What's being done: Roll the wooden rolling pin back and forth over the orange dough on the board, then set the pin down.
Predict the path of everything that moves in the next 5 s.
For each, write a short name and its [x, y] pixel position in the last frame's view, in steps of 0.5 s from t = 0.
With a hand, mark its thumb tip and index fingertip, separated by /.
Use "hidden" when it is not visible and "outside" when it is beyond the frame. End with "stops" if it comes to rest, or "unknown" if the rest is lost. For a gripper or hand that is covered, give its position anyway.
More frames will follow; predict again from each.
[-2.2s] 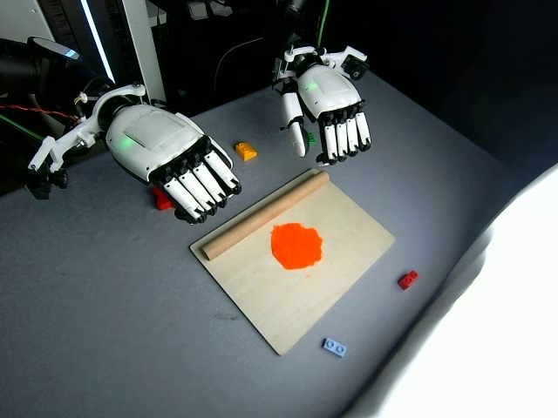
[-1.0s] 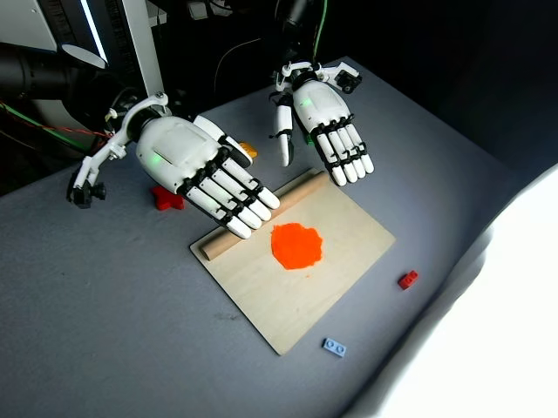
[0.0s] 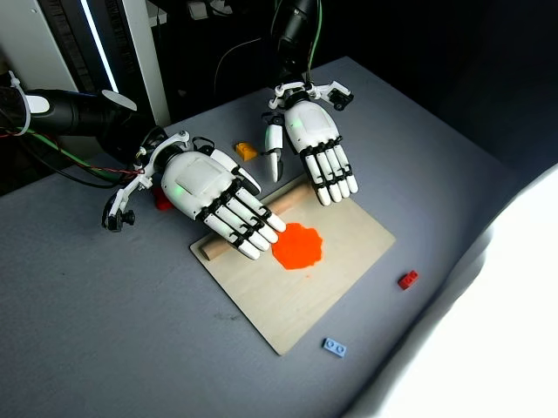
wooden rolling pin: [266, 215] [266, 215] [265, 217] [265, 219] [265, 221] [265, 223] [266, 226] [266, 228] [266, 231] [267, 233] [267, 236]
left robot hand: [259, 192]/[284, 229] [257, 199]/[282, 235] [254, 202]/[278, 238] [254, 206]/[278, 242] [254, 211]/[279, 247] [256, 214]/[280, 251] [259, 217]/[282, 255] [261, 220]/[285, 258] [263, 221]/[288, 261] [265, 223]/[290, 263] [267, 225]/[293, 266]
right robot hand: [276, 181]/[326, 205] [278, 185]/[321, 209] [277, 187]/[316, 212] [280, 188]/[320, 213] [285, 190]/[328, 213] [288, 193]/[332, 216] [289, 197]/[335, 220] [290, 200]/[336, 224] [288, 204]/[334, 228] [287, 207]/[332, 233] [287, 211]/[332, 237]

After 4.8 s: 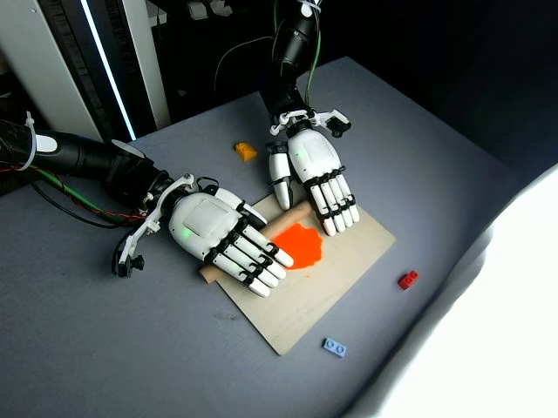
wooden rolling pin: [267, 235] [268, 238] [269, 241] [271, 244] [272, 247] [273, 250] [274, 253] [277, 257] [280, 261] [285, 268] [290, 274]
left robot hand: [266, 224]/[292, 265] [268, 227]/[295, 268] [271, 230]/[298, 272] [273, 233]/[300, 276] [275, 235]/[301, 279] [277, 237]/[302, 282] [278, 240]/[304, 286] [280, 243]/[306, 290] [284, 247]/[310, 295] [289, 252]/[316, 302] [294, 257]/[322, 309]
right robot hand: [286, 209]/[331, 235] [288, 213]/[334, 240] [289, 217]/[336, 245] [291, 221]/[338, 250] [292, 223]/[340, 253] [293, 226]/[341, 256] [293, 229]/[346, 259] [294, 233]/[350, 262] [296, 237]/[352, 266] [298, 243]/[355, 272] [301, 249]/[358, 277]

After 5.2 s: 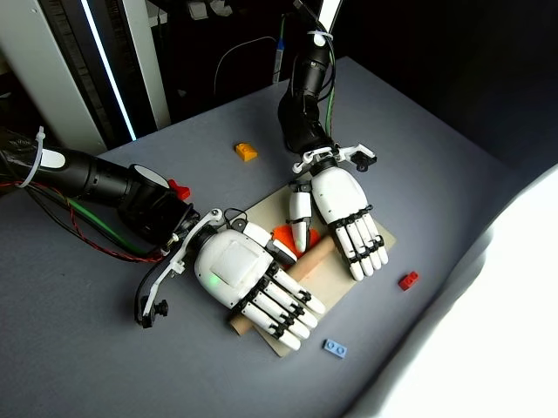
wooden rolling pin: [292, 277] [295, 284] [297, 289] [298, 290] stops
left robot hand: [296, 259]/[324, 312] [298, 267]/[325, 321] [299, 274]/[326, 329] [300, 275]/[326, 331] [300, 276]/[326, 332] [299, 278]/[325, 333] [298, 279]/[324, 335] [297, 280]/[323, 336] [298, 281]/[321, 337] [297, 279]/[317, 334] [295, 275]/[312, 328]
right robot hand: [302, 252]/[359, 280] [302, 255]/[360, 283] [303, 258]/[361, 286] [304, 262]/[362, 290] [305, 264]/[363, 293] [307, 263]/[365, 292] [310, 261]/[368, 291] [314, 263]/[372, 292] [318, 264]/[375, 294] [319, 264]/[371, 294] [321, 262]/[369, 292]

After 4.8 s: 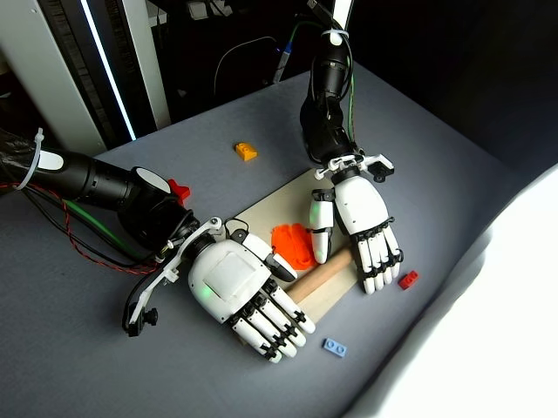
wooden rolling pin: [303, 290] [301, 286] [299, 284] [296, 280] [294, 277] [292, 276] [291, 272] [288, 268] [279, 256] [274, 251] [273, 251]
left robot hand: [296, 278]/[314, 331] [292, 272]/[310, 324] [289, 268]/[306, 320] [286, 265]/[303, 316] [282, 263]/[300, 313] [281, 260]/[299, 309] [278, 253]/[297, 302] [276, 247]/[295, 296] [272, 244]/[290, 290] [269, 241]/[287, 286] [269, 239]/[286, 284]
right robot hand: [321, 263]/[370, 293] [322, 259]/[368, 291] [318, 255]/[365, 286] [316, 246]/[363, 280] [314, 239]/[359, 273] [313, 234]/[356, 268] [311, 229]/[354, 264] [310, 223]/[352, 259] [310, 217]/[349, 253] [308, 211]/[346, 247] [306, 208]/[343, 244]

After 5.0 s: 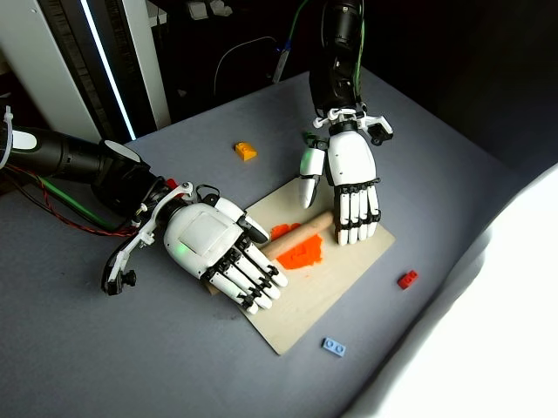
wooden rolling pin: [273, 251] [272, 248] [267, 239] [262, 232] [260, 229] [258, 227] [254, 220] [253, 220] [252, 217] [250, 213] [249, 210]
left robot hand: [269, 239]/[286, 284] [266, 233]/[285, 280] [263, 227]/[282, 273] [260, 221]/[278, 265] [258, 216]/[276, 260] [254, 210]/[272, 253] [254, 210]/[271, 253] [252, 208]/[270, 252] [253, 201]/[274, 247] [252, 196]/[274, 240] [241, 200]/[250, 239]
right robot hand: [306, 208]/[343, 244] [297, 198]/[336, 235] [289, 192]/[325, 230] [283, 187]/[320, 223] [280, 184]/[318, 219] [279, 186]/[318, 219] [279, 183]/[317, 216] [284, 184]/[322, 217] [295, 184]/[340, 221] [301, 172]/[347, 210] [298, 151]/[333, 181]

